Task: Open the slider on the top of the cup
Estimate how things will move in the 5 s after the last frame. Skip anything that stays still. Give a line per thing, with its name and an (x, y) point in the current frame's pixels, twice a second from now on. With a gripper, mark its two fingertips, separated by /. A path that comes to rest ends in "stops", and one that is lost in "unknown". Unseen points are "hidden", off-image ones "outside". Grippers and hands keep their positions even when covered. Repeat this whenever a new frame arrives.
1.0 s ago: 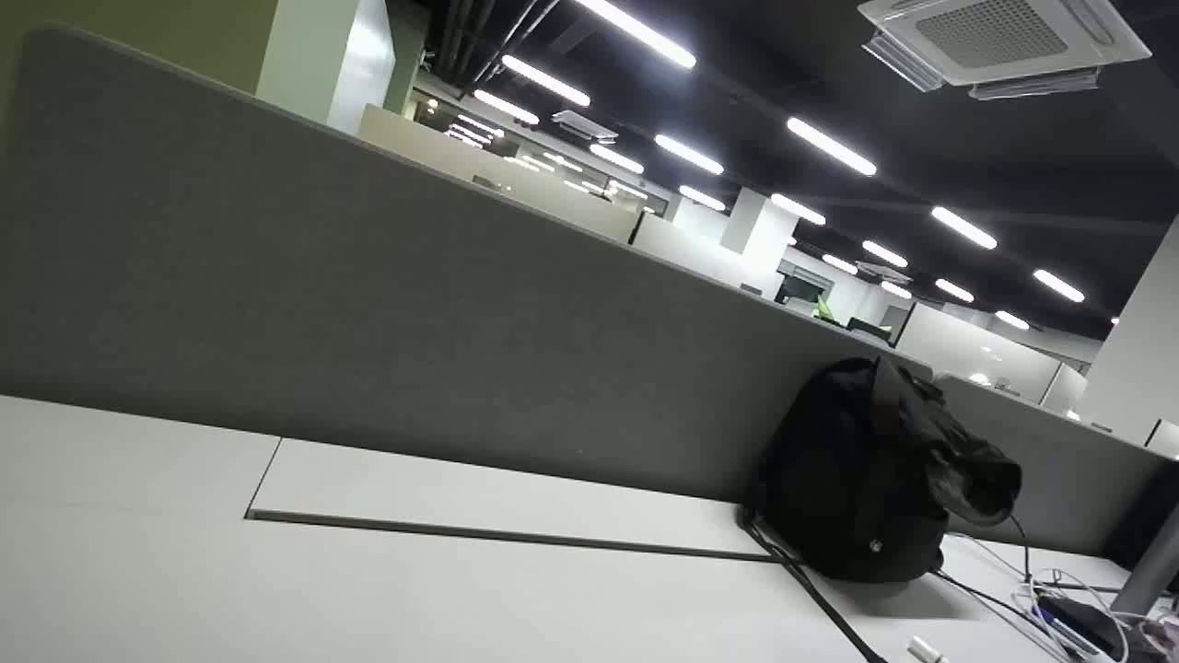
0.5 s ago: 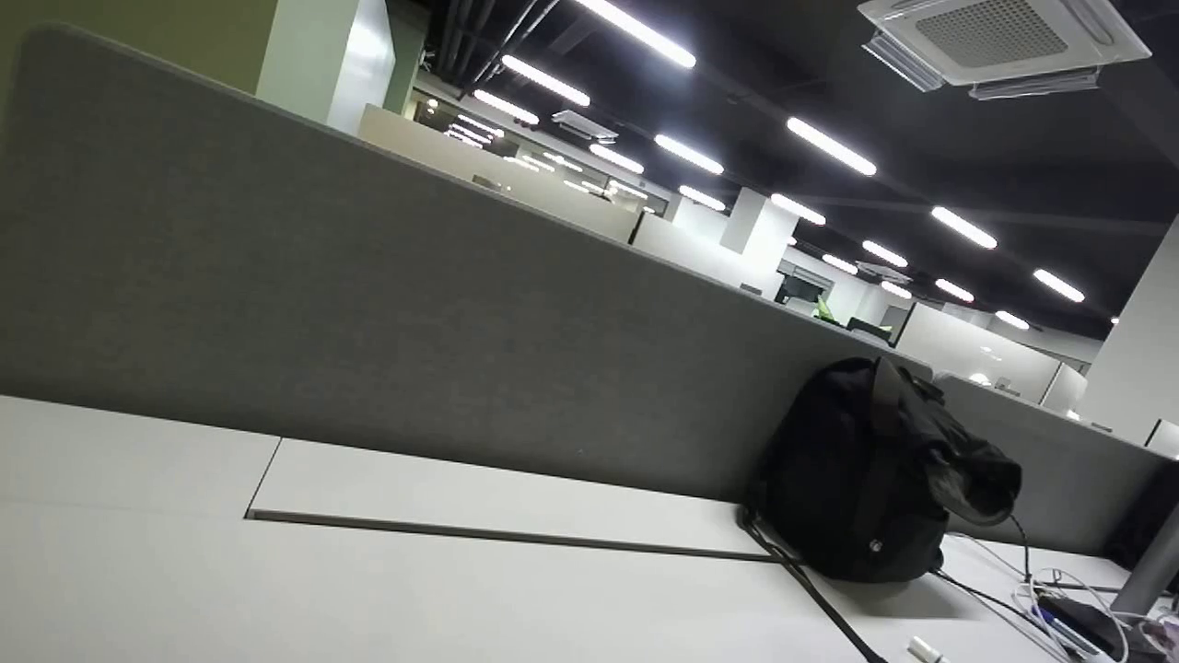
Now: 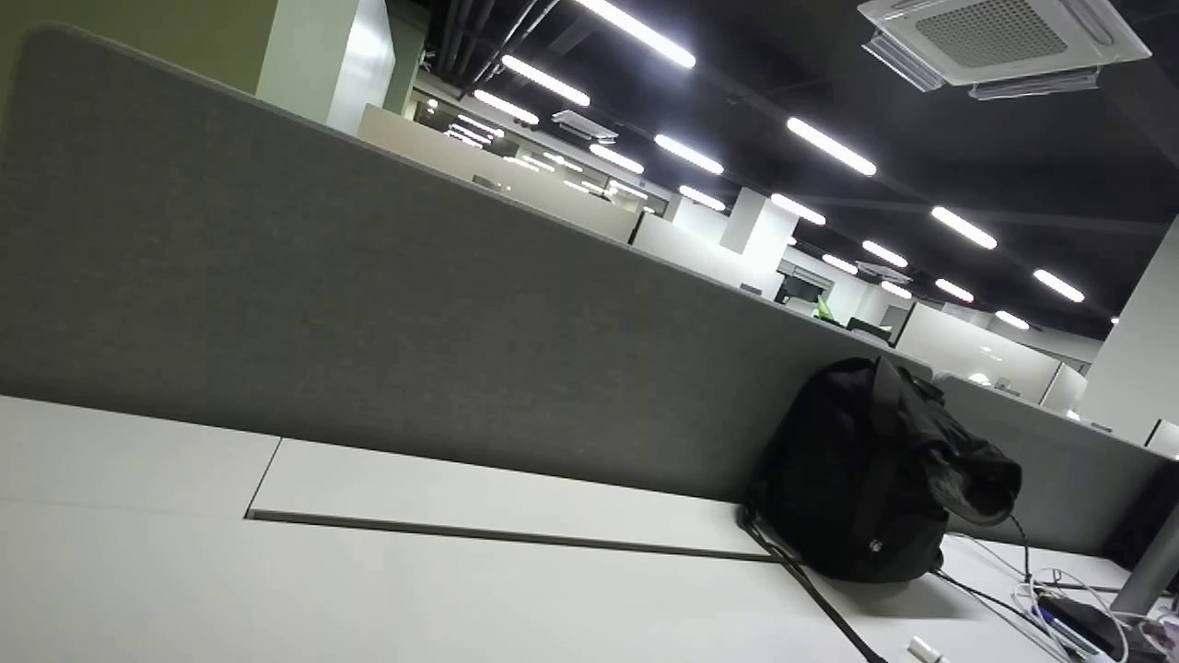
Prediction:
gripper: outside outside (1116, 594)/(1116, 594) (1113, 588)/(1113, 588) (1111, 588)/(1111, 588) (1048, 609)/(1047, 610) outside outside outside outside outside

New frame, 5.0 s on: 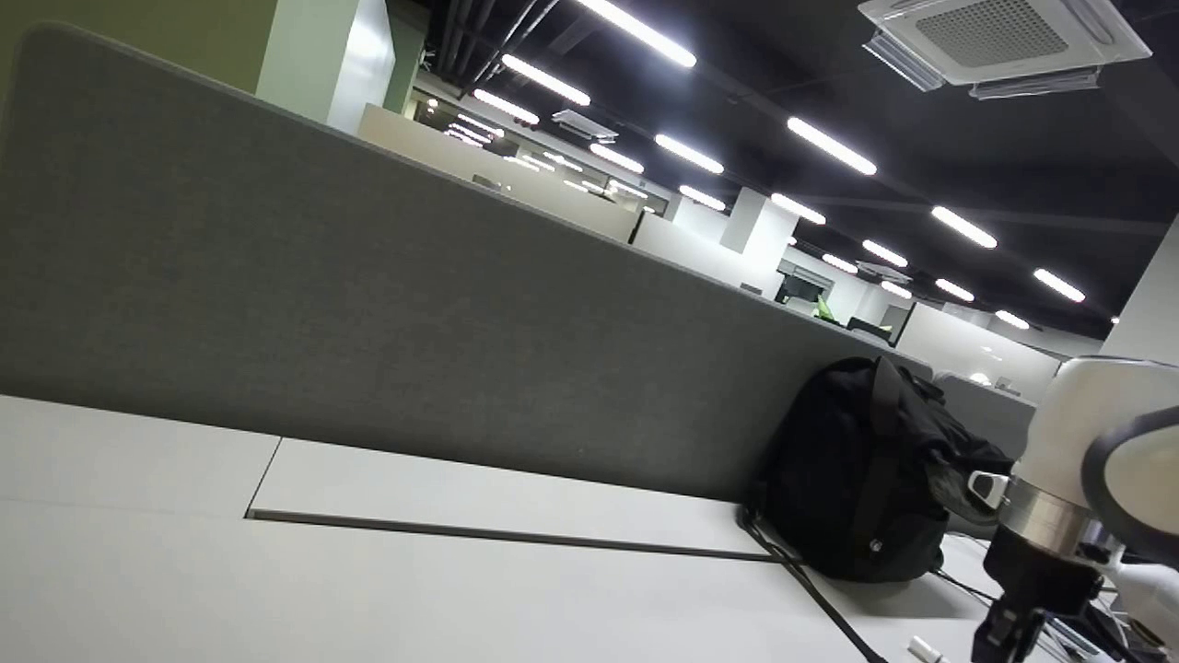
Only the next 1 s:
gripper: outside (1077, 595)/(1076, 596) (1149, 559)/(1143, 559)

